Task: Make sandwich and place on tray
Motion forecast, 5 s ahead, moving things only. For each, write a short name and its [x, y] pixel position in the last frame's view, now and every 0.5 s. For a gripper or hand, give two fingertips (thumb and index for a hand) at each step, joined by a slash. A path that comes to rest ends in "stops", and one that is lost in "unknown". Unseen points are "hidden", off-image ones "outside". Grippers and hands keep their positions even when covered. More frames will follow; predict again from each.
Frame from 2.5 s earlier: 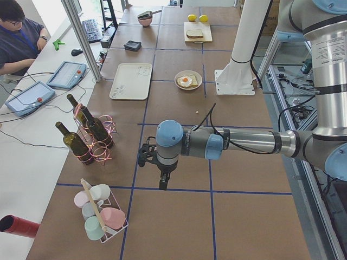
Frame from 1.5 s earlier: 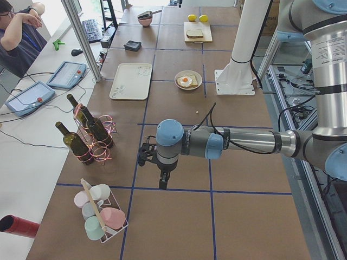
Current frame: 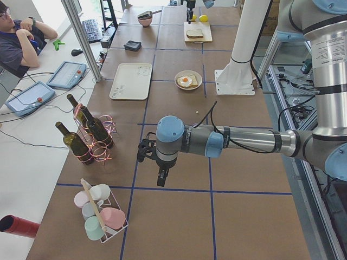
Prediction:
plain bread slice: [195, 34] [195, 34] [195, 34] [195, 34] [195, 34] [195, 34] [195, 34] [195, 34] [187, 36] [178, 39] [173, 45]
hand on the left: [29, 37]/[33, 38] [21, 35]/[23, 36] [13, 34]/[12, 34] [7, 33]/[4, 31] [5, 31]/[3, 28] [4, 29]/[2, 26] [8, 29]/[9, 23] [14, 28]/[10, 22] [15, 26]/[10, 20] [15, 23]/[10, 17] [13, 20]/[9, 15]
hand on the right: [22, 25]/[26, 30] [22, 23]/[23, 27] [21, 22]/[20, 24] [21, 20]/[17, 20] [20, 16]/[15, 14] [20, 12]/[15, 9] [31, 12]/[27, 9] [37, 22]/[35, 26] [27, 18]/[24, 22] [16, 12]/[11, 16] [6, 8]/[1, 11]
robot's right gripper: [191, 26]/[189, 24] [195, 29]/[193, 28] [197, 30]/[195, 29] [198, 32]/[196, 30] [199, 33]/[197, 31] [199, 33]/[197, 32] [198, 33]/[198, 33] [199, 32]/[199, 32] [199, 29]/[199, 29] [188, 30]/[188, 30] [175, 42]/[175, 43]

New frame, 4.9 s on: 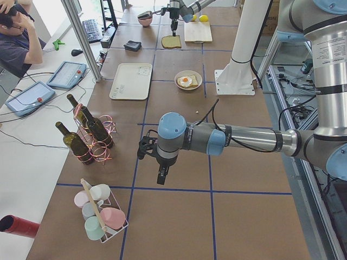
plain bread slice: [171, 42] [178, 59] [185, 75] stops
hand on the left: [15, 22]/[10, 16] [8, 15]/[5, 9] [4, 11]/[2, 5] [23, 22]/[22, 17] [38, 28]/[40, 25] [46, 33]/[51, 31] [49, 38]/[54, 38] [47, 42]/[53, 43] stops
hand on the right: [6, 8]/[1, 11] outside outside [16, 17]/[15, 18] [36, 42]/[39, 46] [45, 53]/[49, 58] [46, 55]/[50, 60] stops
robot's left gripper: [161, 181]/[167, 163] [162, 182]/[167, 163] [163, 184]/[168, 165] [163, 184]/[168, 165] [163, 184]/[168, 165] [160, 181]/[166, 163] [149, 167]/[157, 150] [133, 142]/[147, 130] [140, 118]/[151, 106] [151, 106]/[160, 95] [169, 99]/[173, 87]
robot's right gripper: [176, 39]/[176, 39] [182, 60]/[182, 60] [192, 71]/[191, 71] [192, 73]/[192, 73] [190, 72]/[188, 72] [178, 62]/[177, 61] [167, 50]/[165, 46] [164, 31]/[161, 27] [170, 13]/[168, 8] [179, 7]/[178, 2] [181, 7]/[180, 2]

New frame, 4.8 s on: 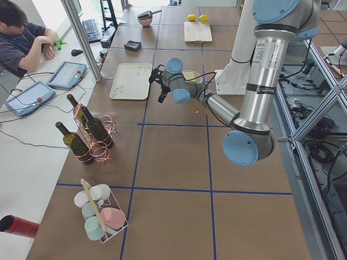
plain bread slice: [185, 77] [185, 77] [185, 77] [185, 77] [185, 77] [185, 77] [176, 71] [164, 65] [149, 68] [134, 72] [130, 74]
round cream plate: [188, 80] [188, 80] [188, 80] [188, 80] [188, 80] [187, 79] [178, 74] [166, 68] [152, 71] [137, 75] [133, 77]
bread slice with fried egg: [187, 81] [187, 81] [187, 81] [187, 81] [187, 81] [187, 80] [177, 75] [165, 69] [151, 72] [136, 76] [132, 78]
robot's left gripper: [161, 101]/[167, 90] [179, 95]/[180, 84] [187, 91]/[187, 85] [187, 90]/[187, 87] [188, 92]/[188, 89] [189, 90]/[188, 90] [187, 85]/[187, 85] [169, 79]/[169, 79] [144, 76]/[144, 76] [132, 83]/[132, 83] [130, 86]/[131, 85]

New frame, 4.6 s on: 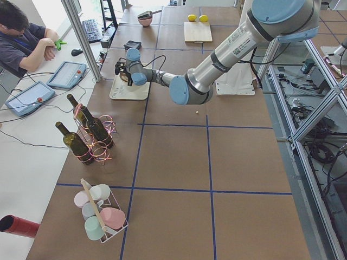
robot's left gripper: [131, 85]/[131, 84] [130, 87]/[131, 84] [124, 87]/[128, 77] [130, 85]/[136, 75] [127, 101]/[137, 92] [131, 145]/[142, 132] [153, 179]/[161, 162] [162, 190]/[168, 172] stops

